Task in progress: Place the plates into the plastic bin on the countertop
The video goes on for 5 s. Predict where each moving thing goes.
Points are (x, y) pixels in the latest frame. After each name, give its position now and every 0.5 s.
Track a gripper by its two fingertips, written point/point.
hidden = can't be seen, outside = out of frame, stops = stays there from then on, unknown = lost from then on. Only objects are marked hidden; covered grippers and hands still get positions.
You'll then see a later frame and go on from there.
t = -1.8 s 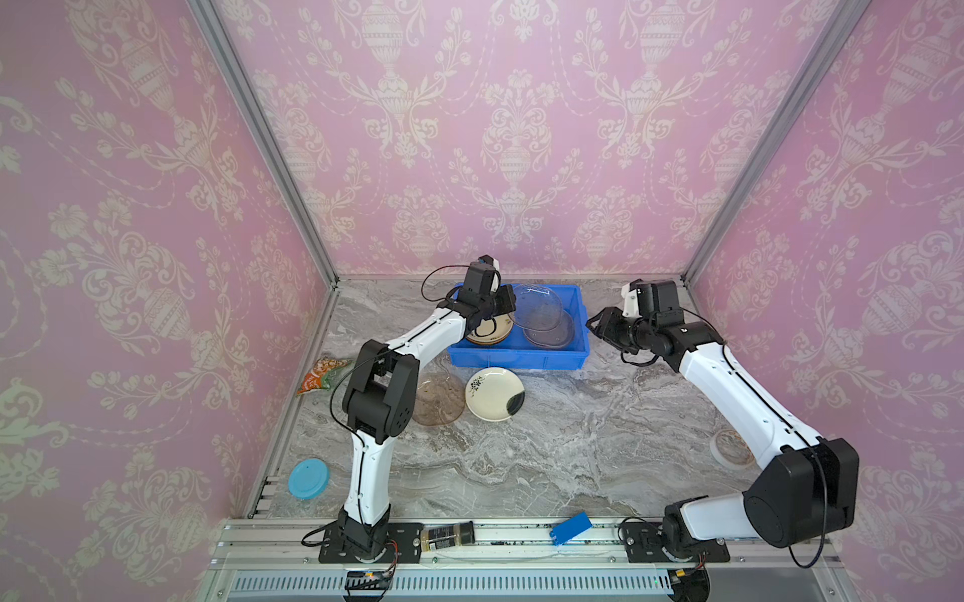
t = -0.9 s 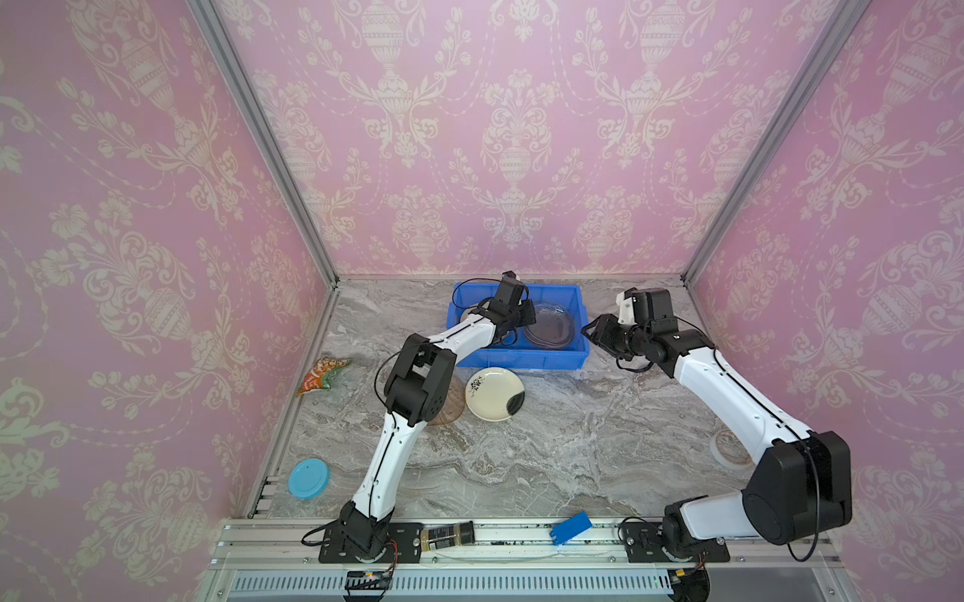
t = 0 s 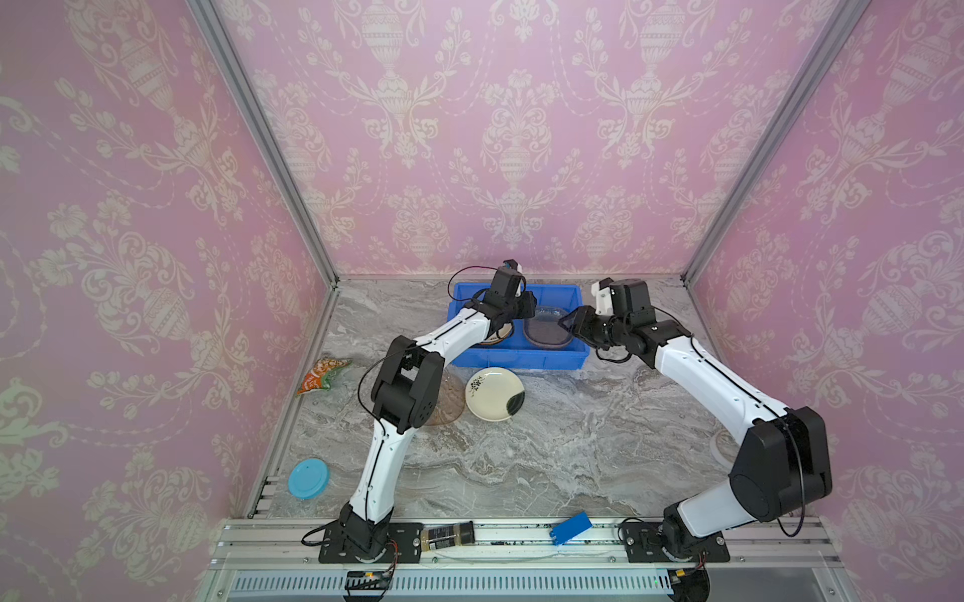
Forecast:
translucent brown plate: (437, 400) (437, 400) (437, 400) (437, 400) (437, 400) (437, 400) (439, 396) (440, 392) (419, 369) (408, 334) (452, 296)
robot's left gripper: (522, 302)/(535, 301) (475, 323)/(488, 319) (424, 362)/(438, 357) (401, 398)/(414, 392) (401, 407)/(412, 402) (407, 403)/(417, 398) (413, 401)/(418, 398) (414, 395)/(415, 394) (393, 373)/(394, 373) (369, 343)/(370, 342) (423, 300)/(424, 300)
robot's right gripper: (559, 322)/(570, 329) (517, 332)/(528, 336) (512, 336)/(523, 340) (508, 344)/(518, 347) (508, 345)/(519, 349) (508, 349)/(519, 353) (507, 351)/(518, 355) (506, 351)/(517, 355) (506, 349)/(517, 353) (526, 338)/(537, 342) (544, 335)/(556, 339)

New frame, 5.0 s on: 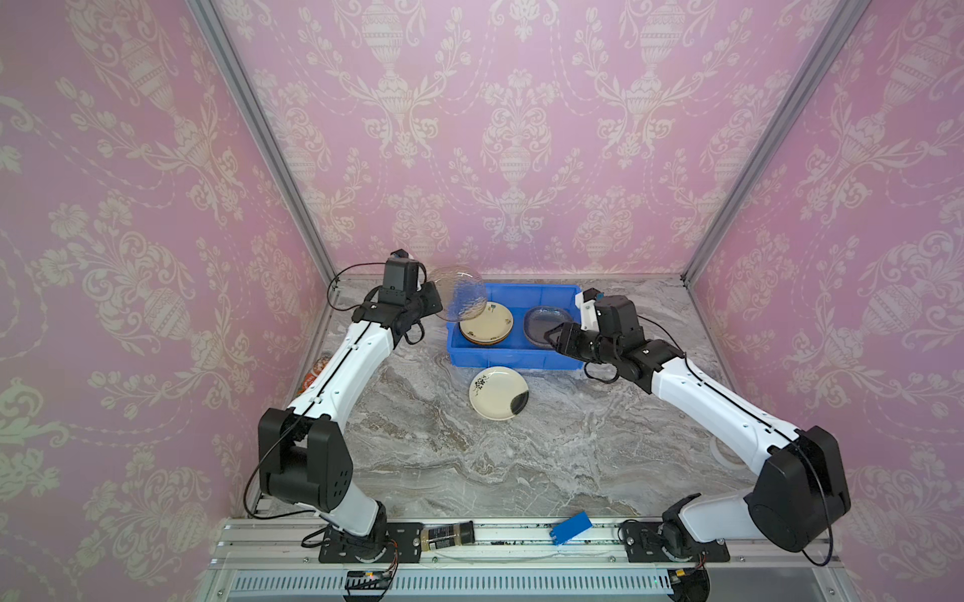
translucent brown plate: (458, 293) (523, 295) (540, 305) (548, 315) (550, 324) stops
robot's left gripper: (430, 297)/(431, 297) (493, 294)/(494, 294) (514, 294)/(515, 294) (522, 313)/(523, 312) (525, 319)/(527, 319) (519, 309)/(534, 307) (532, 274)/(552, 272) (494, 348)/(520, 350) (468, 400)/(494, 401) stops
robot's right gripper: (546, 335)/(557, 339) (565, 343)/(577, 347) (578, 339)/(589, 345) (573, 343)/(584, 349) (571, 349)/(582, 356) (570, 348)/(580, 355) (566, 349)/(576, 354) (538, 394)/(548, 396) (532, 411)/(543, 416) (524, 403)/(530, 408) (521, 401)/(524, 403)

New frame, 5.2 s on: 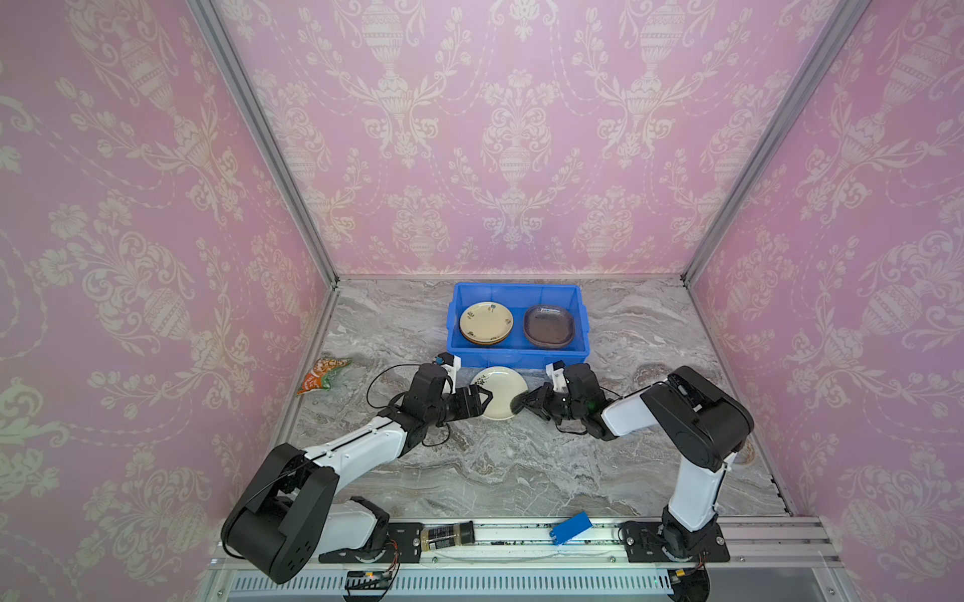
cream plate with dark patch: (499, 393) (505, 402) (539, 354) (517, 316) (499, 310) (485, 319) stops
robot's left gripper: (470, 401)/(491, 396) (469, 391)/(490, 386) (449, 356)/(468, 348) (444, 344)/(463, 337) (444, 345)/(463, 338) (445, 346)/(464, 340) (445, 347)/(465, 340) (445, 351)/(465, 344) (446, 351)/(466, 344) (448, 353)/(474, 346) (445, 337)/(476, 335)
robot's right gripper: (519, 400)/(521, 402) (528, 410)/(528, 411) (566, 360)/(567, 361) (542, 328)/(543, 328) (519, 311)/(519, 311) (506, 320)/(508, 321) (507, 320)/(514, 324) (507, 323)/(514, 326) (504, 320)/(510, 323) (517, 321)/(524, 324) (540, 345)/(570, 350)

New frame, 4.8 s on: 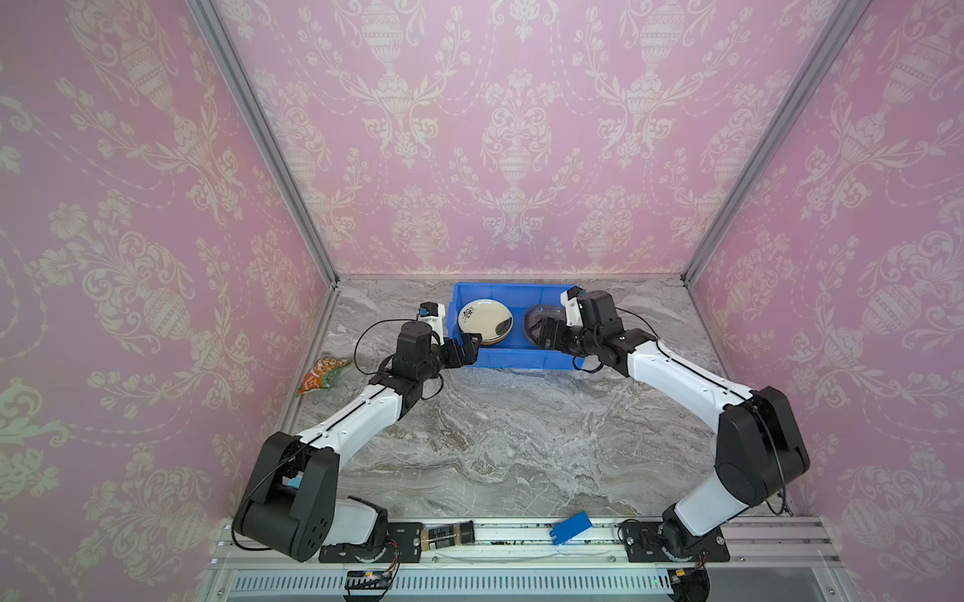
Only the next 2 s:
robot's left gripper: (449, 341)/(480, 338) (440, 334)/(475, 337) (377, 364)/(416, 364) (368, 369)/(405, 367) (369, 364)/(406, 362)
robot's right gripper: (529, 332)/(556, 339) (574, 349)/(609, 351) (594, 363)/(632, 362) (614, 356)/(655, 359) (624, 362)/(661, 366)

